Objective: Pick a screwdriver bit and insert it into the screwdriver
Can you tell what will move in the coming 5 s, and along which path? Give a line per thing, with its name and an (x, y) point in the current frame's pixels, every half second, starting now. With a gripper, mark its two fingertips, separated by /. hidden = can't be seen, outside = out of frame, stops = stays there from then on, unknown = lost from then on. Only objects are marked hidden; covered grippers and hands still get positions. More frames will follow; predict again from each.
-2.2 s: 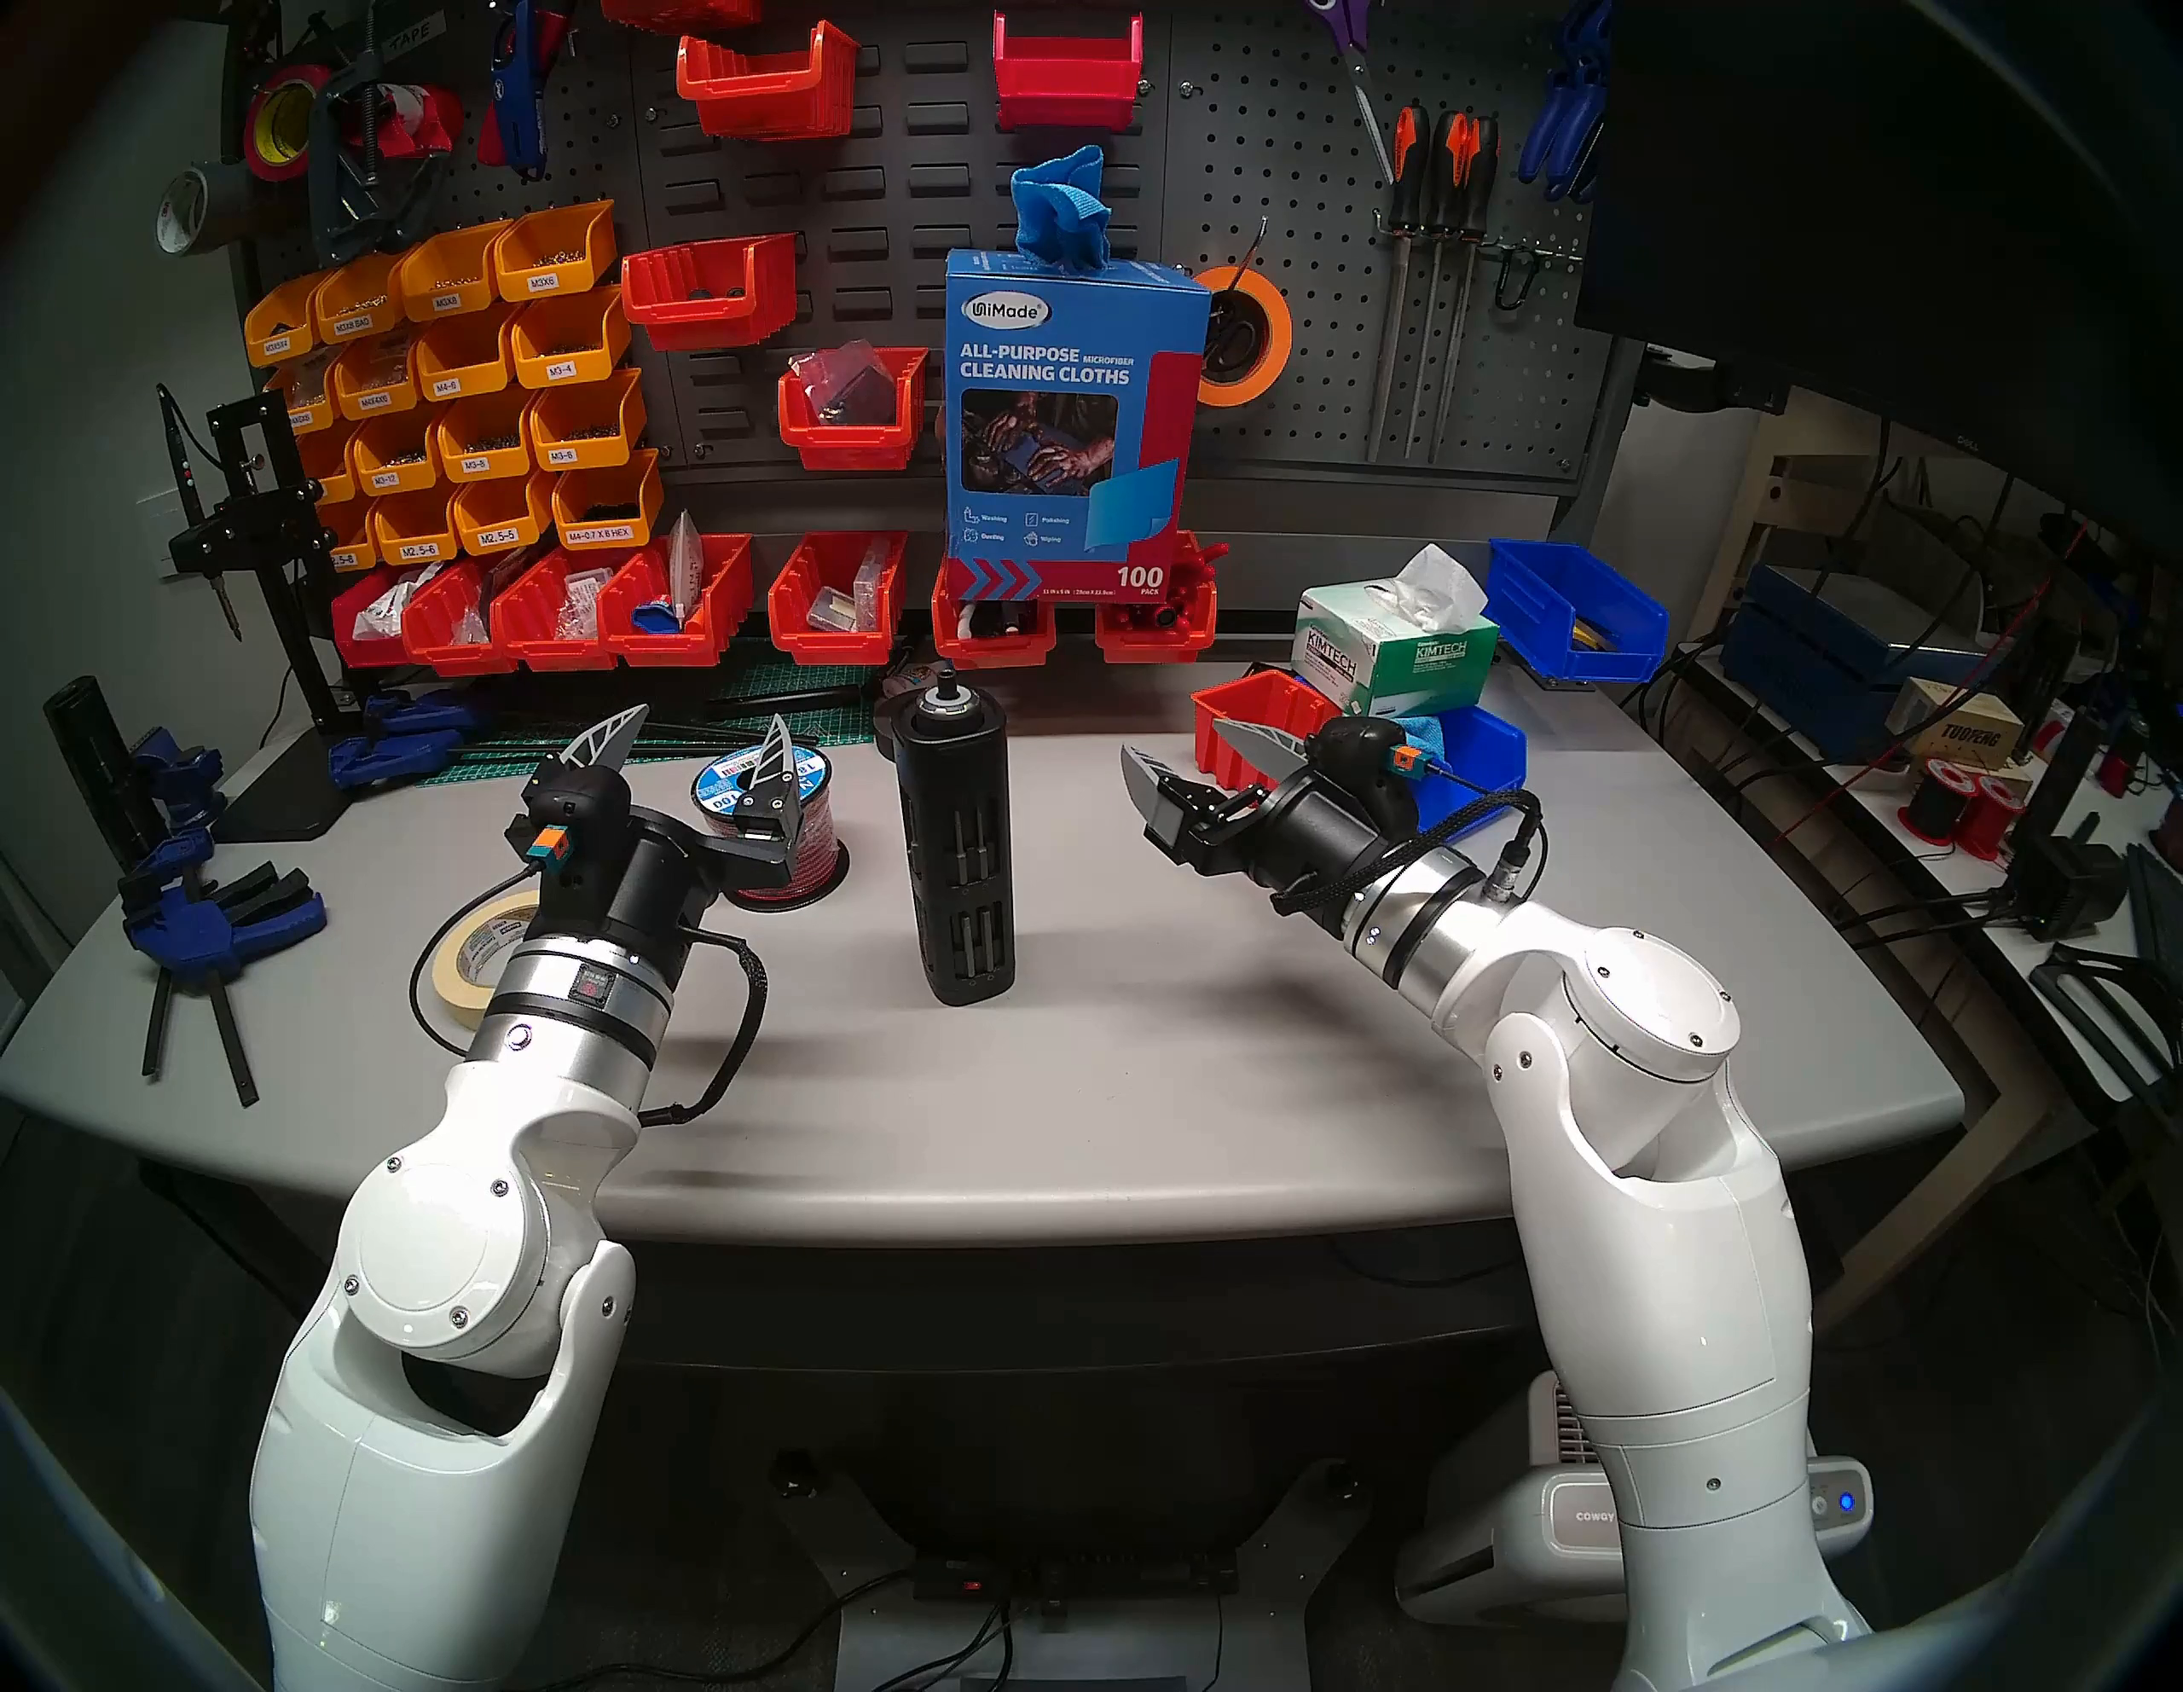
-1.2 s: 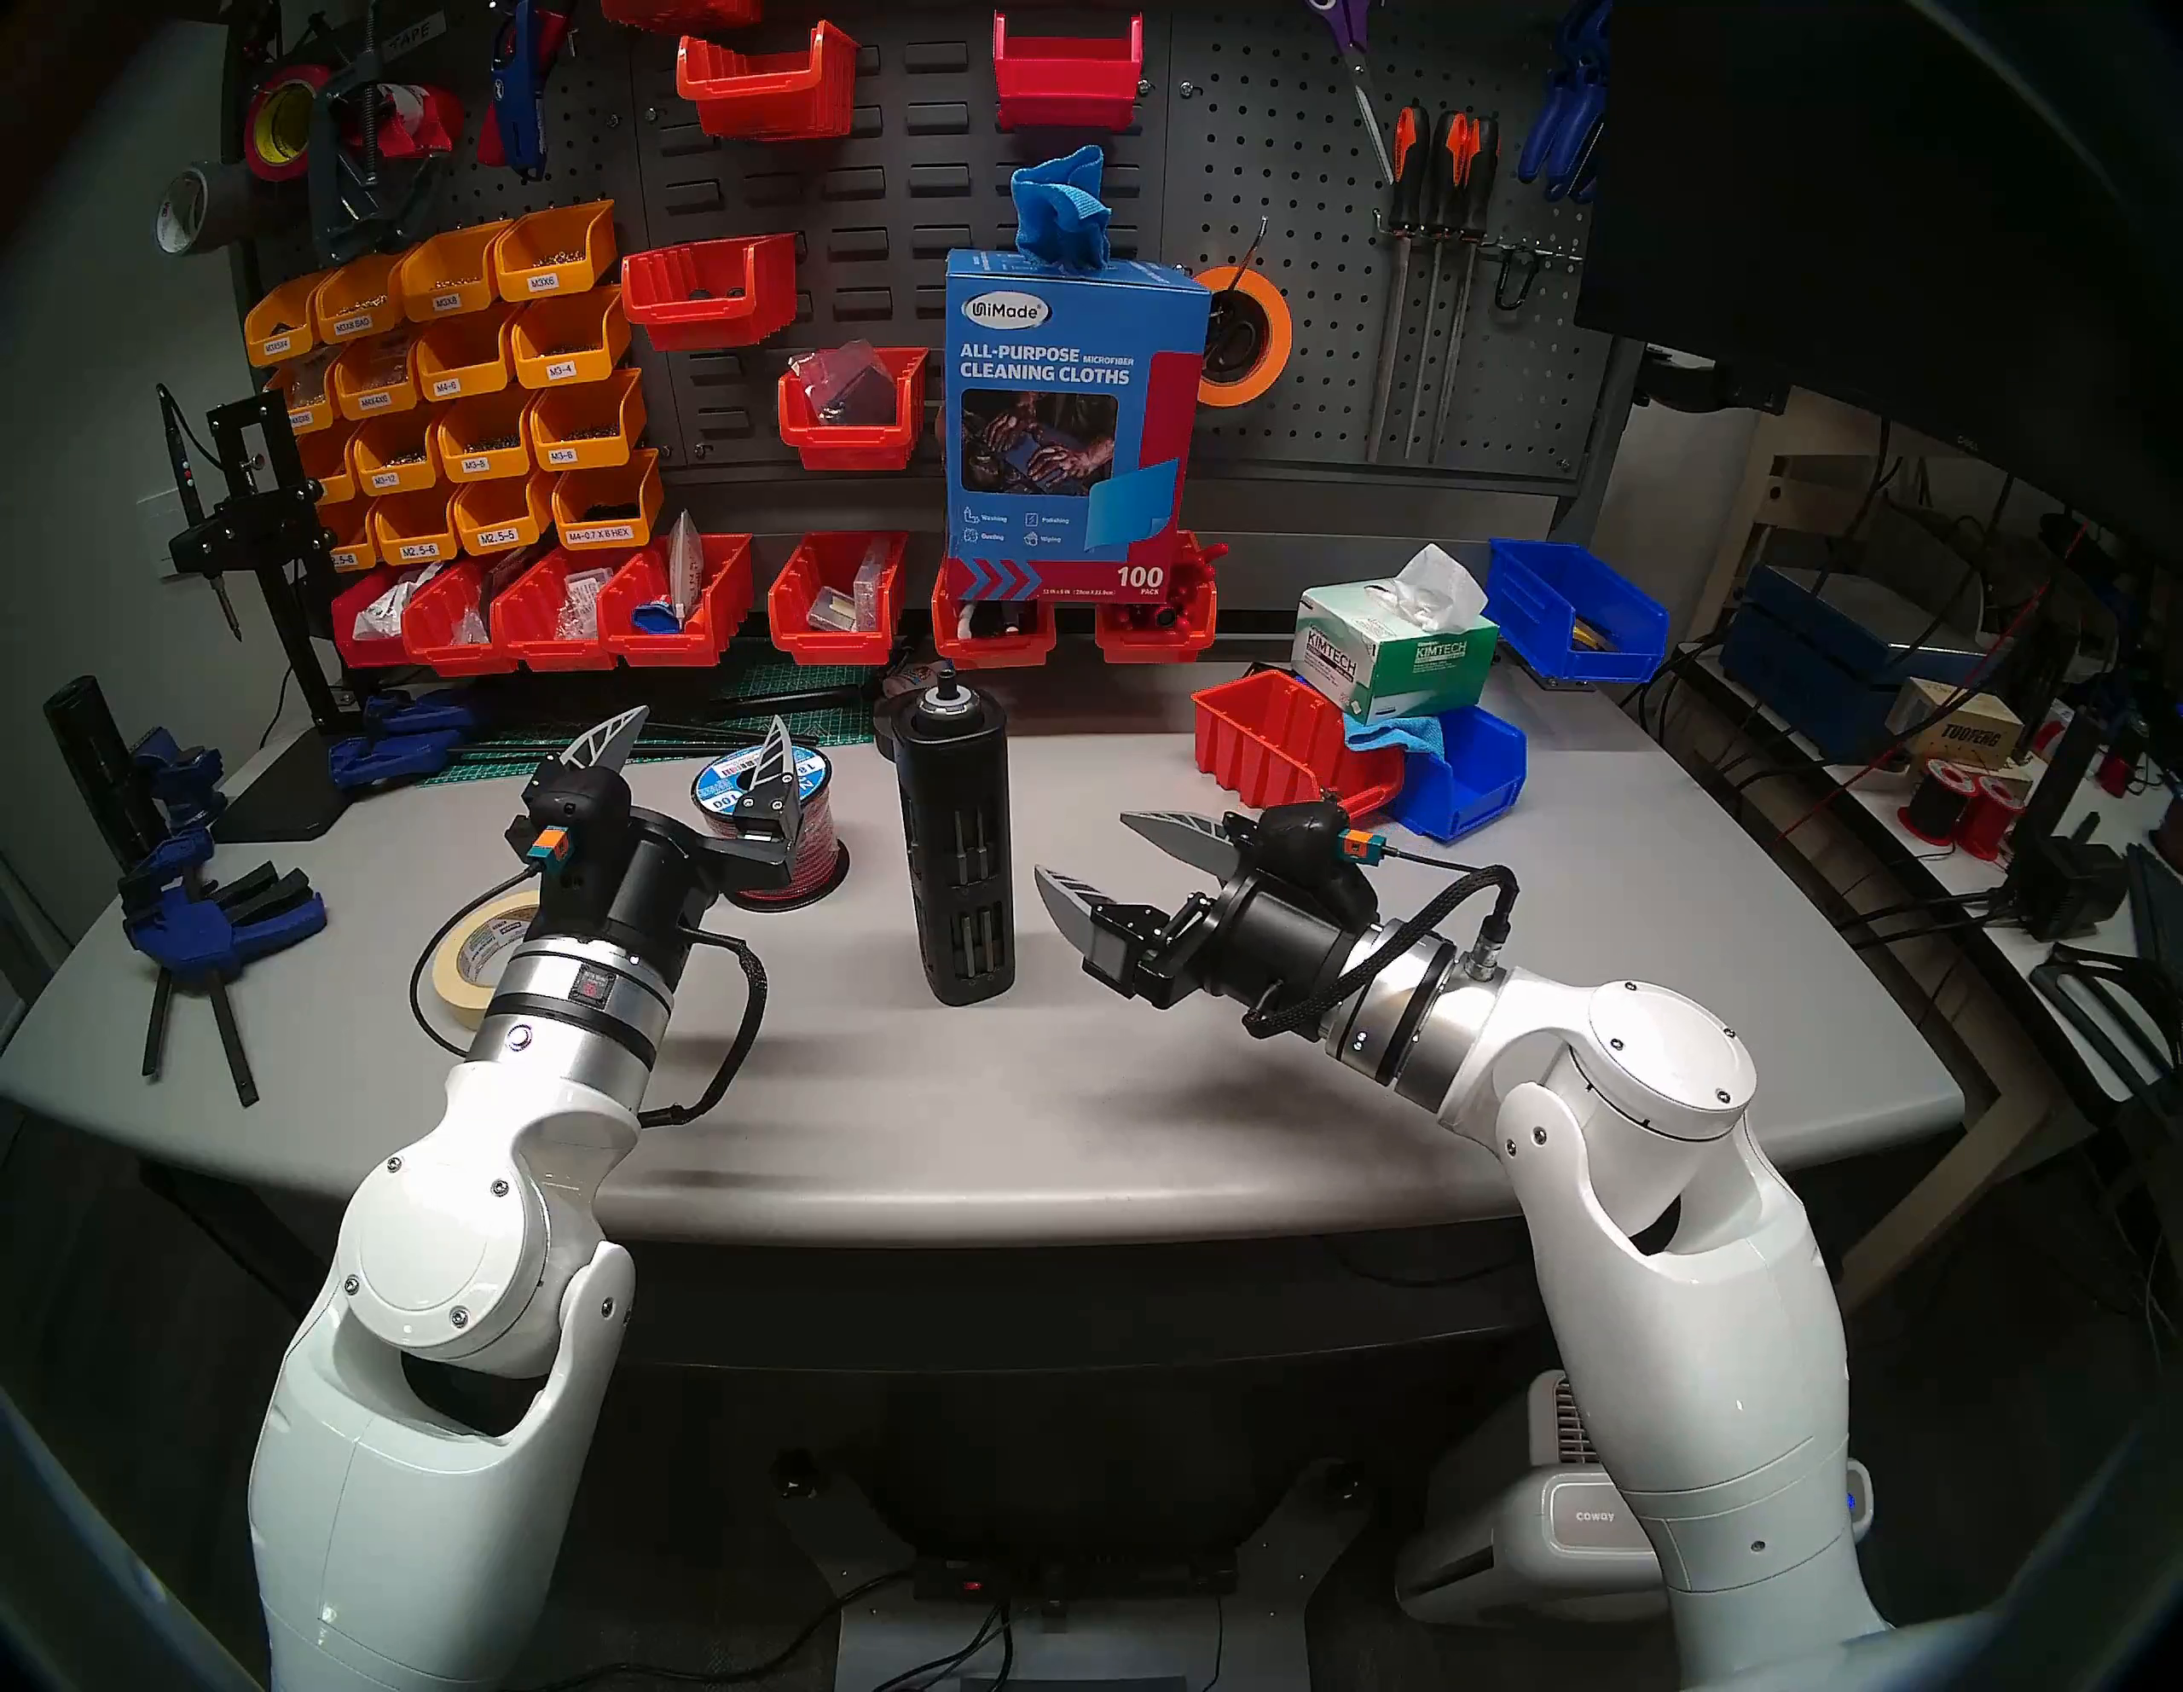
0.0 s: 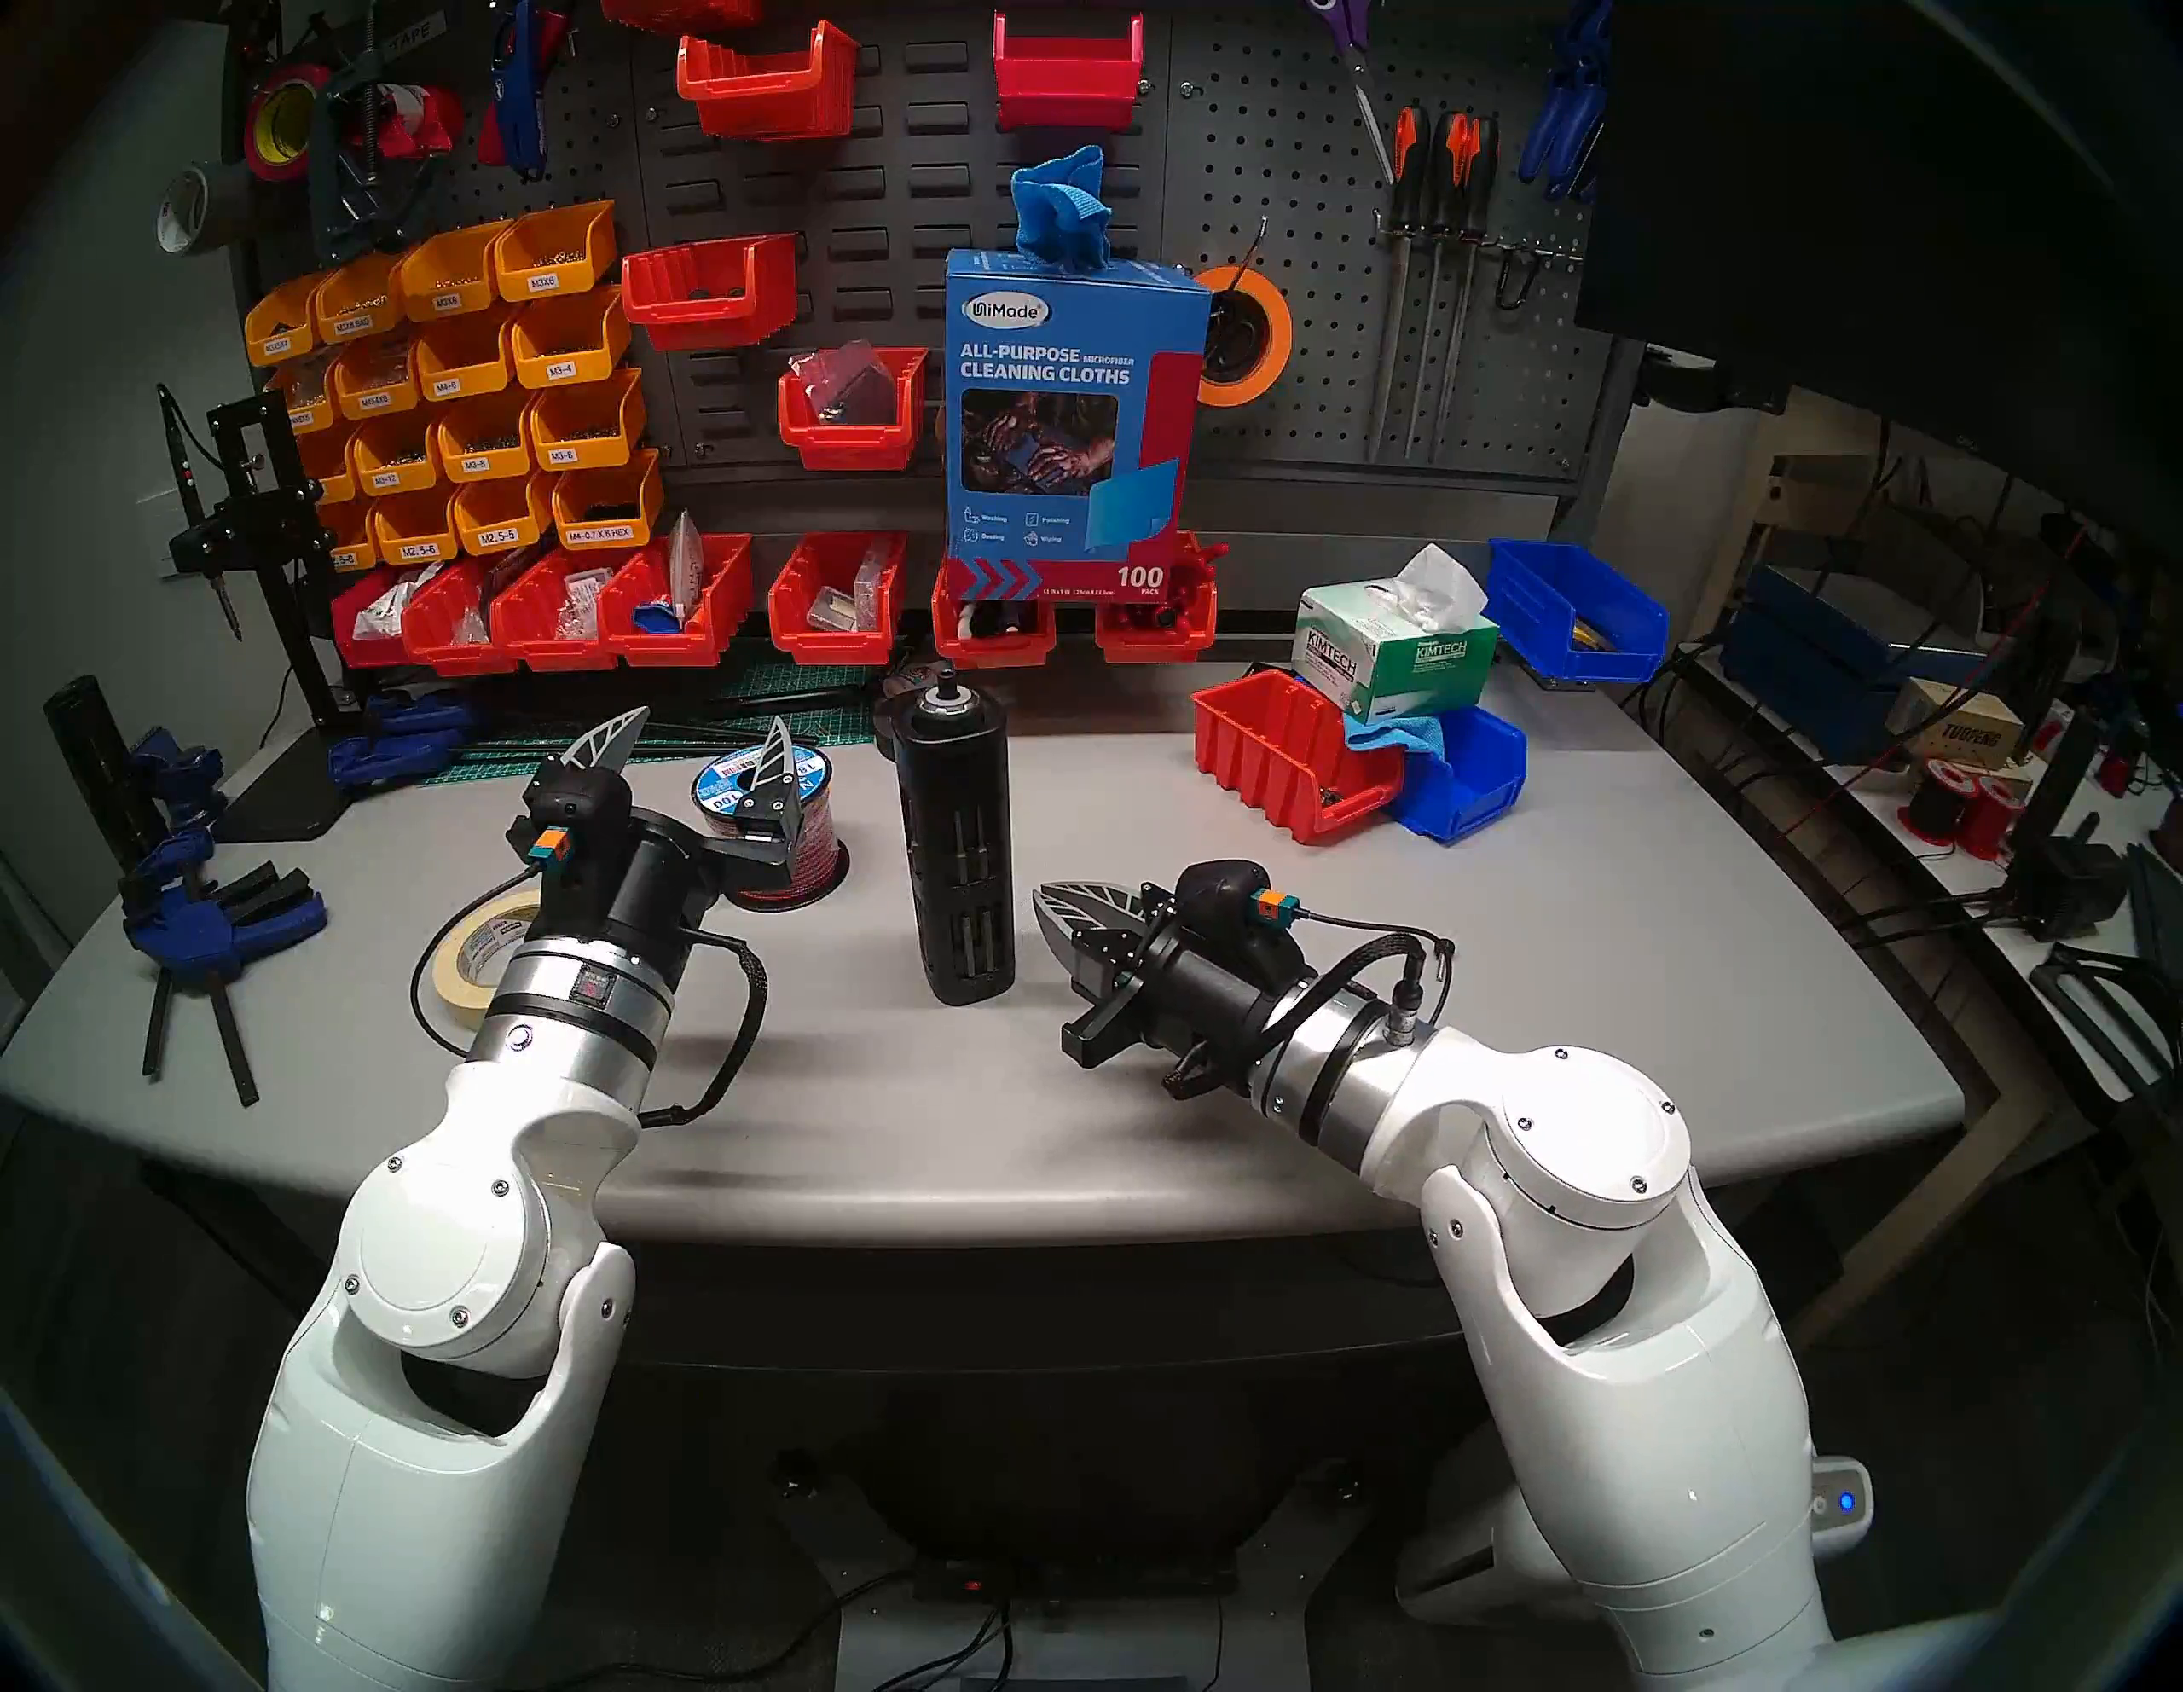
robot's left gripper: (622, 757)/(758, 769) (622, 757)/(757, 769) (622, 758)/(758, 769) (622, 758)/(758, 770) (622, 758)/(758, 770) (622, 758)/(757, 770) (622, 758)/(758, 770) (670, 760)/(798, 777) (730, 794)/(851, 821) (736, 785)/(858, 815) (751, 808)/(872, 839)
robot's right gripper: (1105, 918)/(1076, 938) (1112, 919)/(1060, 957) (1095, 927)/(1064, 953) (1089, 936)/(1066, 957) (1086, 946)/(1064, 969) (1093, 928)/(1070, 950) (1094, 922)/(1067, 944) (1122, 896)/(1031, 960) stops

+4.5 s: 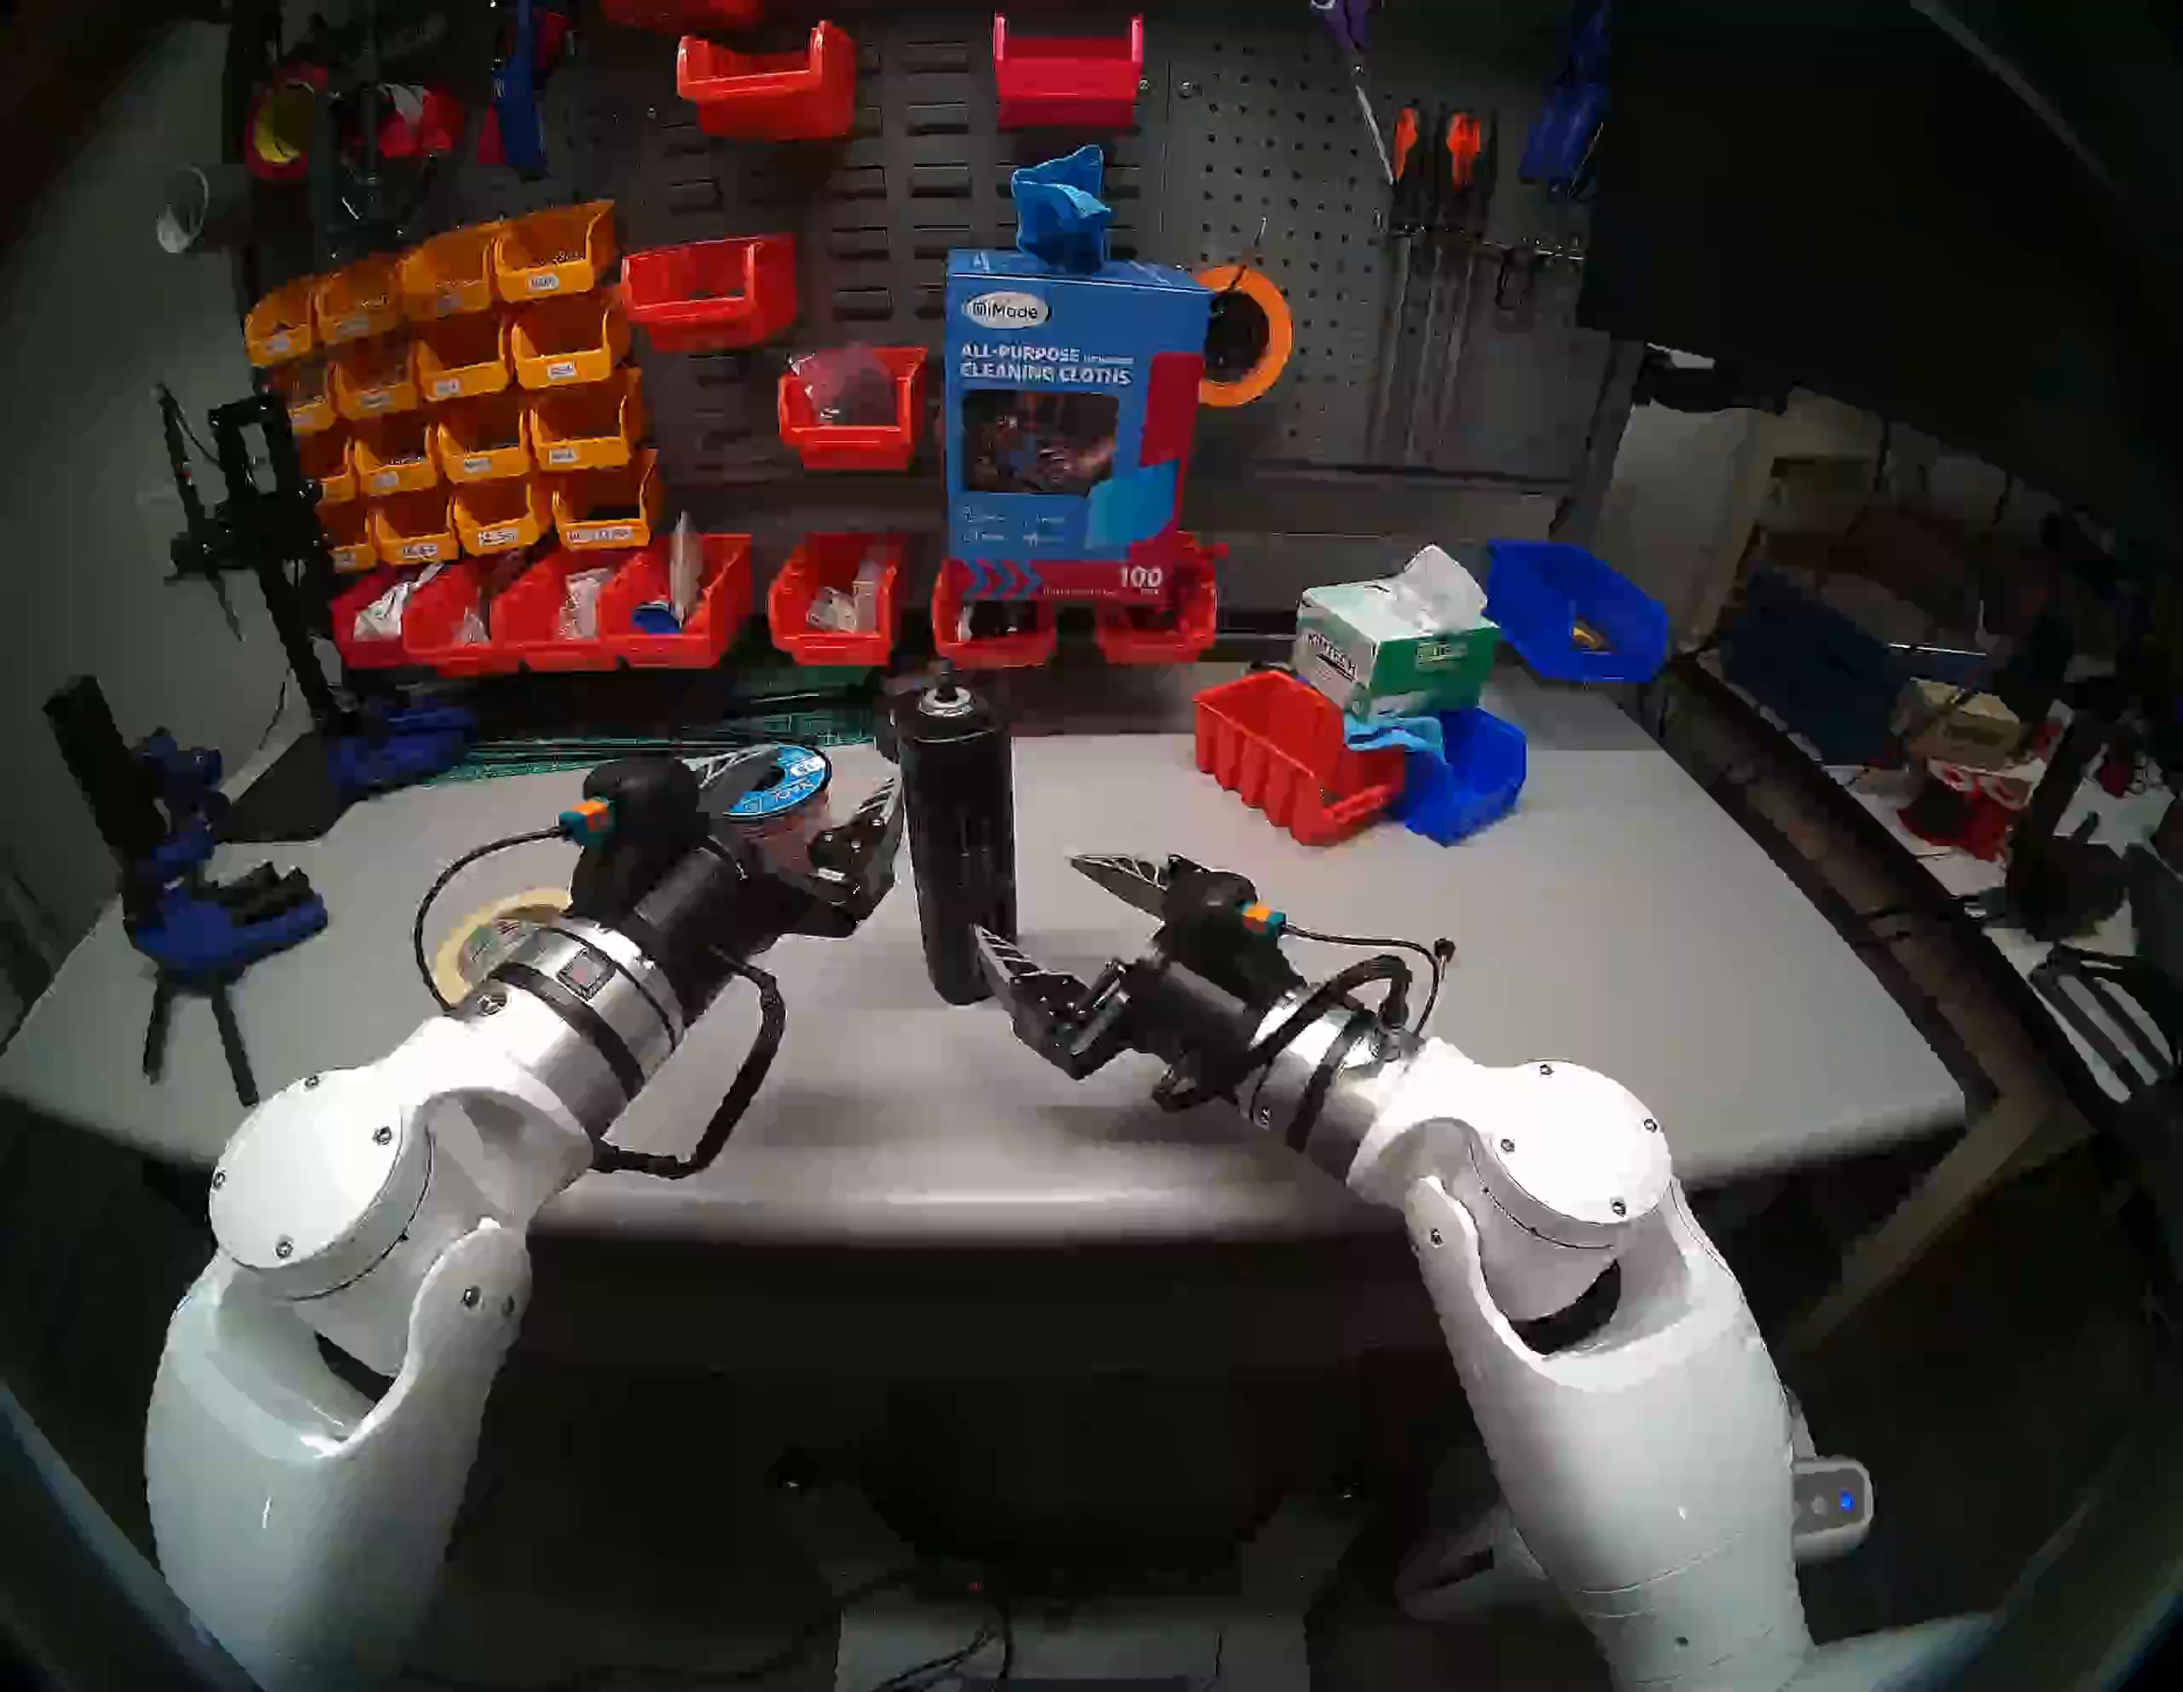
robot's left gripper: (736, 785)/(858, 815) (751, 808)/(872, 839) (736, 780)/(861, 811) (632, 719)/(757, 739) (624, 672)/(751, 691) (620, 655)/(748, 674) (611, 651)/(739, 671) (580, 681)/(710, 704) stops
robot's right gripper: (1122, 897)/(1032, 967) (1121, 899)/(1034, 972) (1120, 898)/(1033, 972) (1118, 900)/(1033, 975) (1163, 840)/(1078, 908) (1194, 800)/(1108, 865) (1189, 798)/(1106, 864) (1109, 787)/(1032, 865) (1063, 752)/(990, 829) (1042, 730)/(967, 801) (1021, 732)/(944, 800)

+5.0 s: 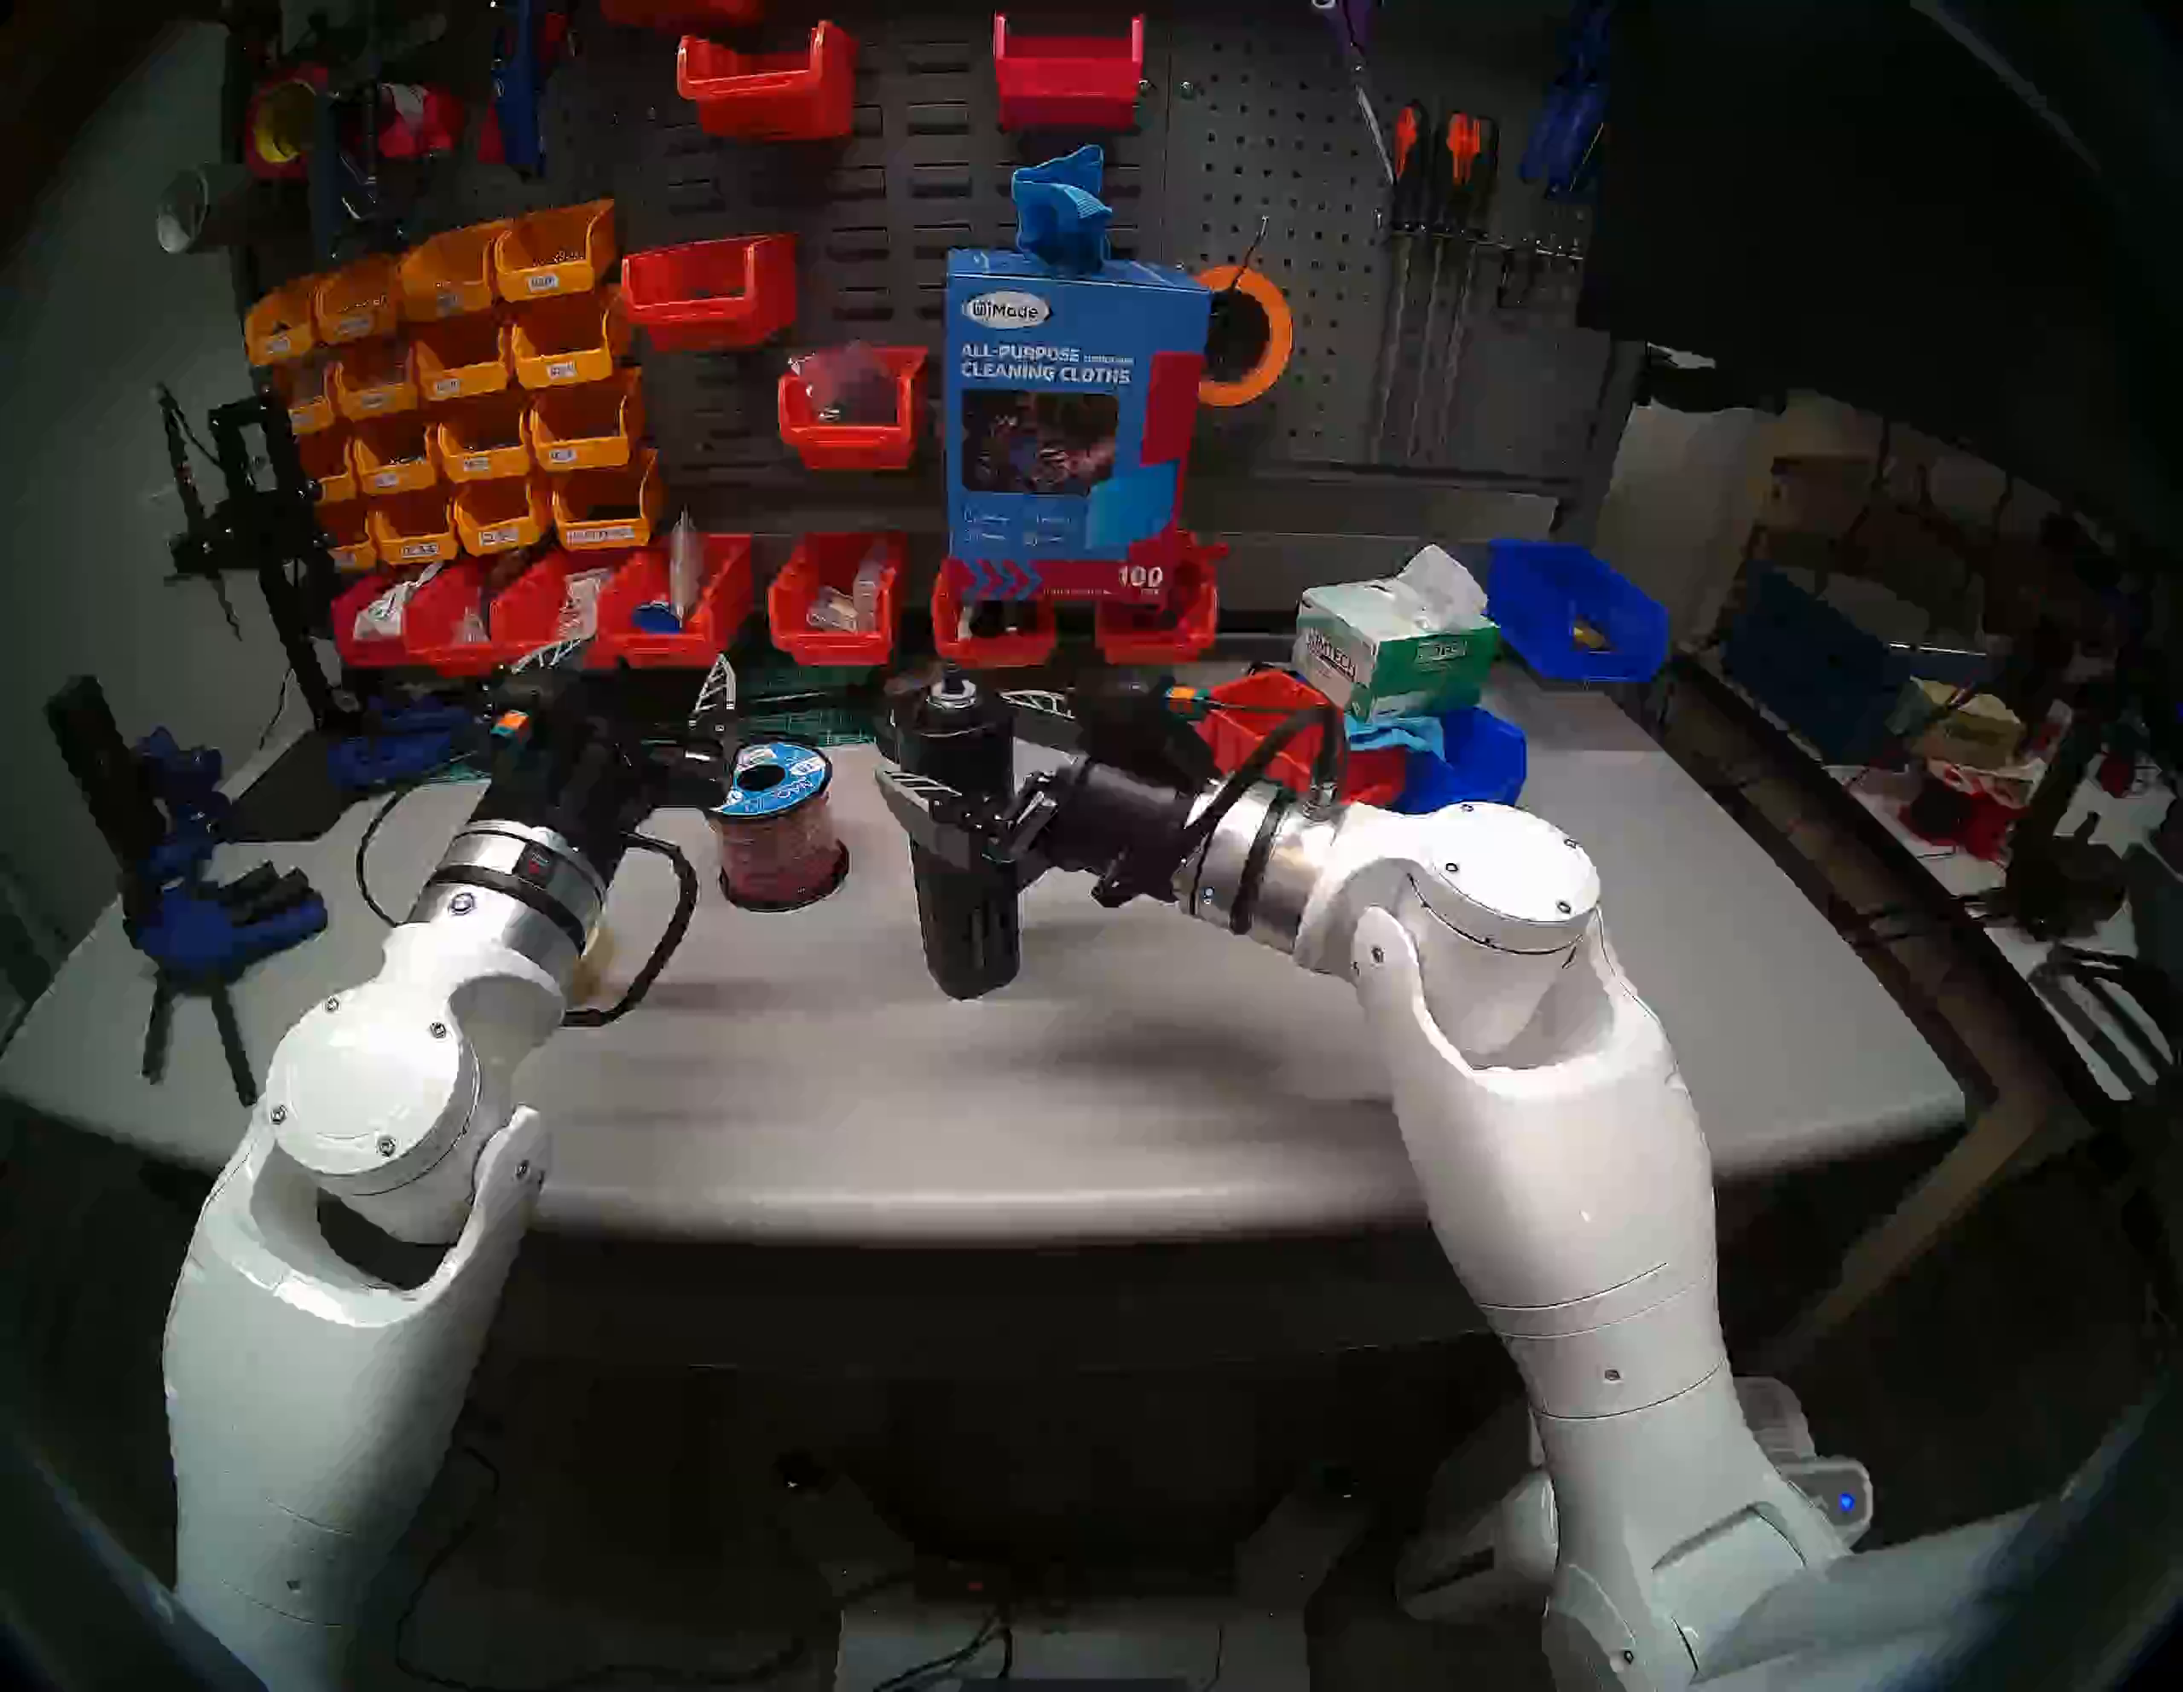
black electric screwdriver: (965, 839) (968, 838) (965, 834) (945, 830) (919, 826) (918, 826) stops
screwdriver bit: (965, 942) (965, 939) (960, 933) (939, 929) (906, 925) (904, 925) stops
robot's left gripper: (567, 674)/(699, 697) (567, 674)/(699, 697) (567, 674)/(699, 697) (567, 674)/(699, 697) (566, 674)/(699, 697) (564, 680)/(694, 704) (576, 759)/(698, 796) (574, 796)/(689, 828) (572, 779)/(687, 811) (572, 773)/(688, 805) (608, 835)/(720, 874)
robot's right gripper: (1021, 732)/(944, 800) (1025, 734)/(956, 793) (1016, 744)/(969, 786) (971, 745)/(938, 778) (950, 737)/(918, 771) (950, 736)/(917, 772) stops

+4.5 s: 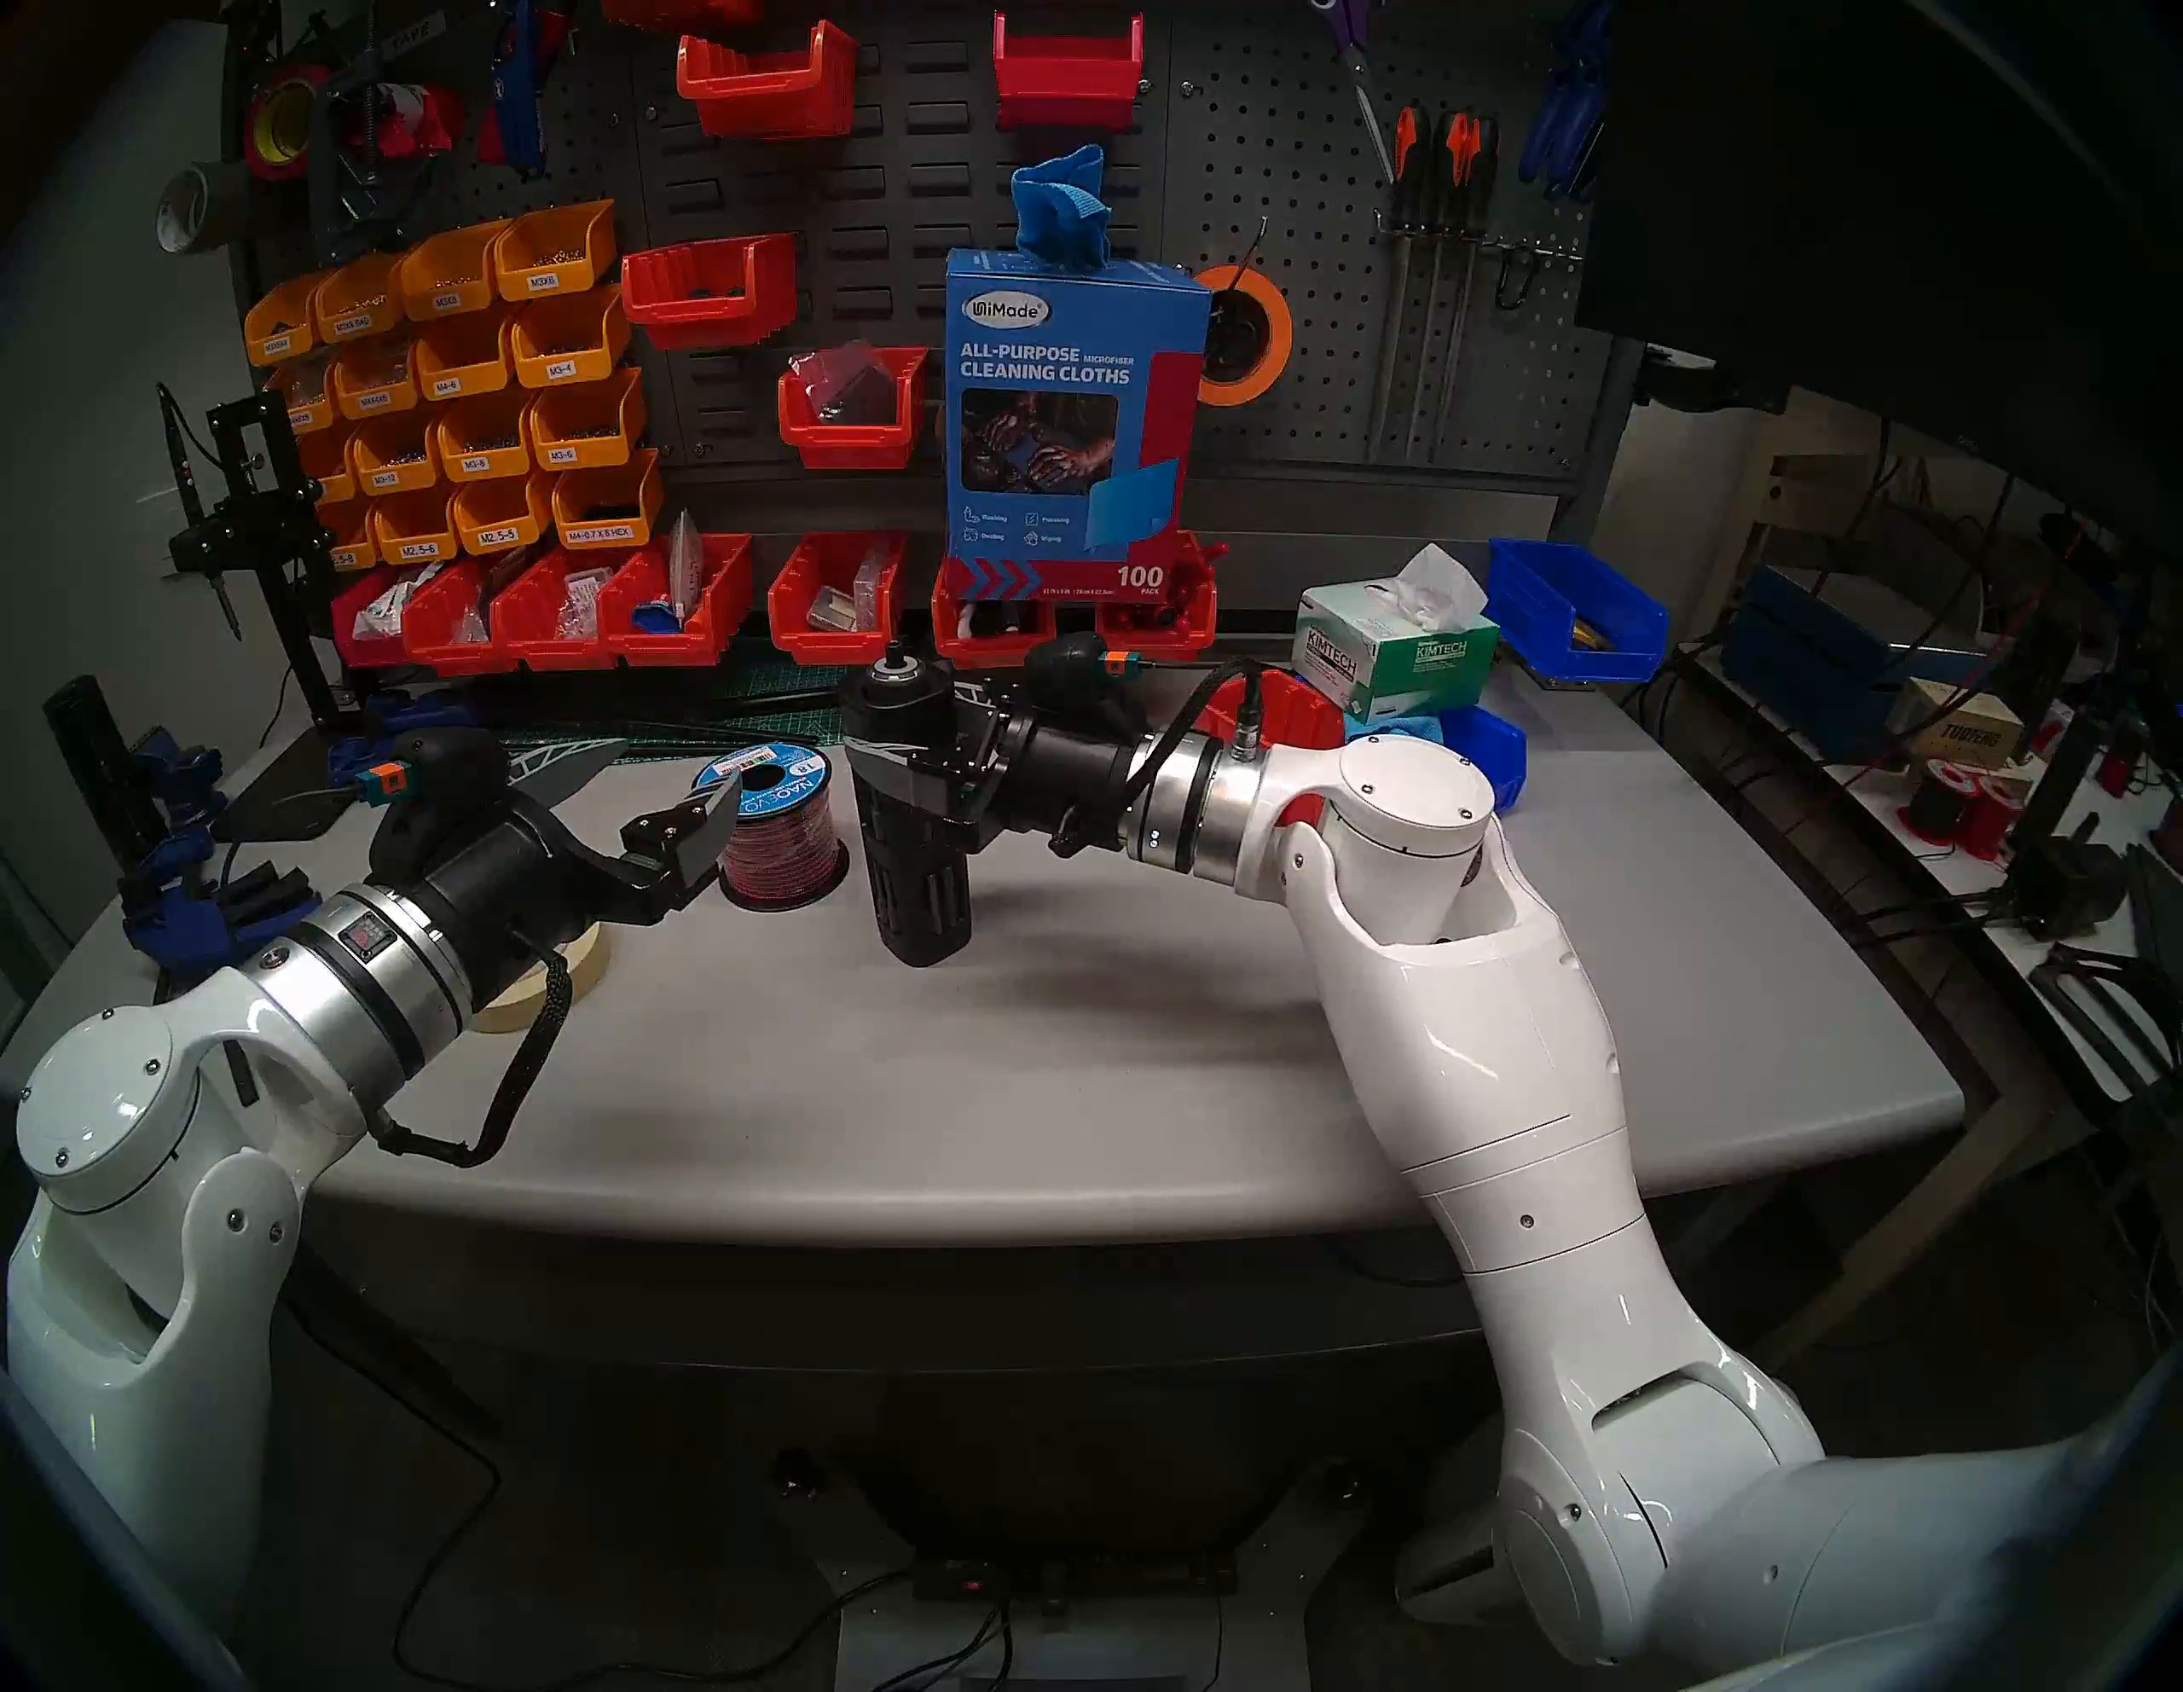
robot's left gripper: (572, 773)/(688, 805) (608, 835)/(720, 874) (662, 897)/(769, 943) (717, 902)/(816, 955) (761, 901)/(855, 957) (780, 906)/(843, 942) (819, 923)/(858, 943) (819, 915)/(858, 935) (810, 910)/(847, 928) stops

